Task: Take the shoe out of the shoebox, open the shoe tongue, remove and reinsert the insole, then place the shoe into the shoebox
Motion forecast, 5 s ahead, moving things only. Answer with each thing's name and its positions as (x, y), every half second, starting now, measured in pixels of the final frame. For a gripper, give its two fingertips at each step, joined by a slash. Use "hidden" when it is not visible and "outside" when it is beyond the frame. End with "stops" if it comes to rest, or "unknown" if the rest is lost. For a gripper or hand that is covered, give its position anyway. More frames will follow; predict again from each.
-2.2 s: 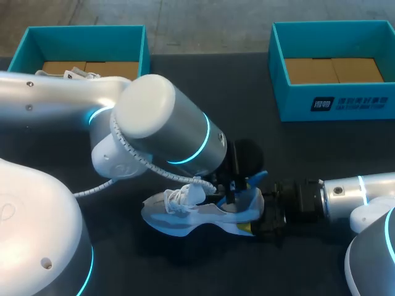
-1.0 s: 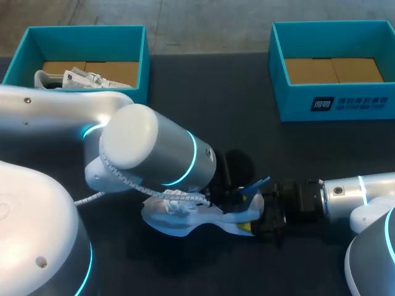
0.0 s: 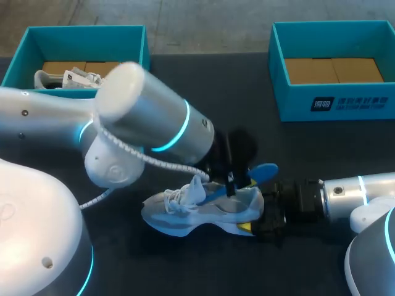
blue and black insole: (227, 189) (236, 169) (245, 149) (244, 142) (241, 139) (242, 130) (243, 117) (238, 108) (236, 96) (234, 93) (230, 93)
robot's left gripper: (253, 181)/(253, 183) (262, 166)/(262, 167) (270, 141)/(270, 142) (263, 129)/(262, 131) (258, 132)/(257, 134) (266, 114)/(266, 115) (263, 98)/(262, 100) (255, 75)/(255, 76) (252, 67)/(251, 69) (252, 57)/(252, 58) (238, 51)/(237, 51)
robot's right gripper: (237, 225)/(238, 200) (237, 225)/(238, 200) (237, 225)/(238, 200) (237, 225)/(238, 200) (237, 225)/(238, 200) (237, 225)/(238, 200) (242, 225)/(241, 195) (251, 223)/(249, 193) (260, 218)/(258, 187) stops

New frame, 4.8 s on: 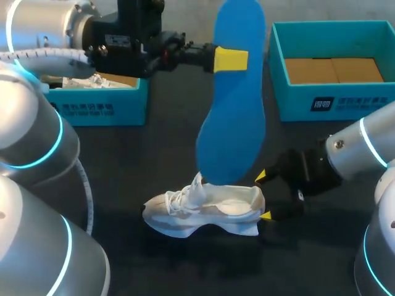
white sneaker: (205, 210) (205, 210) (205, 210) (205, 210) (205, 210) (205, 210) (205, 210) (205, 210) (205, 208) (204, 205) (205, 201)
blue and black insole: (233, 95) (226, 90) (219, 86) (215, 83) stops
robot's left gripper: (247, 58)/(246, 58) (233, 48)/(232, 48) stops
robot's right gripper: (262, 217)/(259, 185) (260, 217)/(256, 185) (259, 213)/(257, 181) (259, 211)/(258, 180) (256, 214)/(255, 183) (246, 207)/(246, 176) (234, 202)/(233, 172) (222, 203)/(221, 178) (222, 198)/(222, 192) (222, 196)/(222, 195) (224, 191)/(225, 190)

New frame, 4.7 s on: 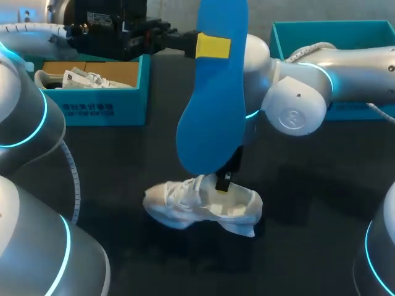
white sneaker: (204, 204) (206, 199) (207, 195) (215, 199) (219, 201) stops
blue and black insole: (214, 83) (214, 83) (214, 83) (214, 83) (214, 83) (214, 83) (214, 83) (214, 84) (214, 83) (214, 80) (208, 63)
robot's left gripper: (231, 47)/(230, 48) (231, 47)/(230, 48) (231, 47)/(230, 48) (231, 47)/(230, 48) (231, 47)/(230, 48) (231, 47)/(230, 48) (231, 47)/(230, 48) (231, 48)/(230, 48) (231, 47)/(230, 48) (230, 47)/(230, 48) (219, 29)/(218, 30)
robot's right gripper: (222, 193)/(222, 192) (225, 192)/(226, 191) (223, 194)/(224, 194) (228, 203)/(230, 202) (234, 209)/(236, 209) (224, 208)/(241, 207) (219, 200)/(252, 199) (222, 181)/(255, 187) (243, 161)/(272, 173) (252, 151)/(278, 166) (253, 141)/(270, 162)

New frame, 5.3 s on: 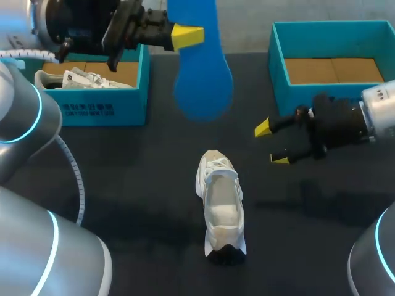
blue and black insole: (200, 52) (186, 46) (183, 50) (179, 67) (176, 81) (175, 88) (178, 97) (178, 108) (179, 113) (181, 117) (181, 117)
robot's left gripper: (204, 30)/(203, 33) (188, 35)/(187, 38) (184, 42)/(184, 45) (185, 56)/(184, 59) (175, 93)/(175, 95) (177, 102)/(177, 103) (183, 130)/(183, 130) (183, 134)/(183, 134) (185, 137)/(185, 138) (188, 136)/(188, 137) (188, 136)/(188, 137)
robot's right gripper: (256, 135)/(270, 157) (262, 123)/(273, 149) (265, 122)/(275, 148) (266, 111)/(273, 140) (272, 98)/(276, 128) (272, 99)/(276, 128) (272, 99)/(276, 128) (272, 99)/(276, 128) (272, 99)/(276, 128) (270, 99)/(274, 128) (241, 96)/(246, 123)

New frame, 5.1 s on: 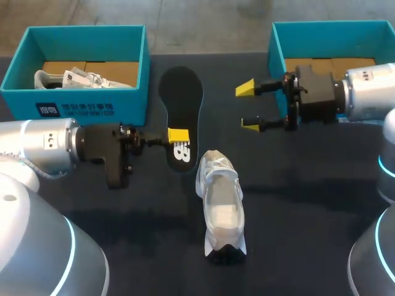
blue and black insole: (181, 117) (184, 121) (192, 128) (194, 125) (196, 125) (200, 126) (202, 125) (203, 125) (207, 128) (209, 132) (211, 136)
robot's left gripper: (188, 136)/(188, 137) (191, 141)/(191, 142) (199, 146)/(199, 146) (202, 143)/(202, 143) (204, 143)/(204, 144) (209, 144)/(208, 144) (210, 144)/(210, 145) (206, 140)/(204, 146) (178, 136)/(176, 146) (160, 131)/(158, 145) (140, 117)/(132, 130)
robot's right gripper: (235, 94)/(241, 121) (220, 94)/(226, 121) (210, 98)/(217, 122) (209, 109)/(212, 121) (205, 116)/(207, 125) (202, 119)/(203, 125) (202, 121)/(202, 123) (204, 121)/(204, 123) (208, 127)/(208, 129) (209, 131)/(209, 132) (212, 136)/(213, 137)

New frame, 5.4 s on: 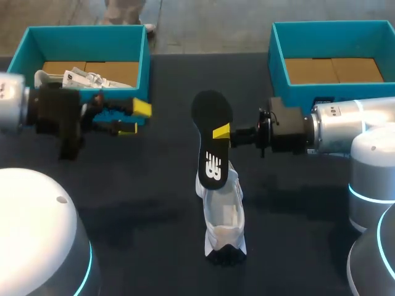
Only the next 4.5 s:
robot's left gripper: (149, 111)/(136, 127) (169, 77)/(142, 99) (185, 51)/(152, 77) (217, 41)/(180, 63) (238, 54)/(198, 67) (235, 65)/(194, 69) (228, 65)/(186, 73) (207, 76)/(169, 91) (192, 82)/(163, 105) (184, 82)/(168, 112)

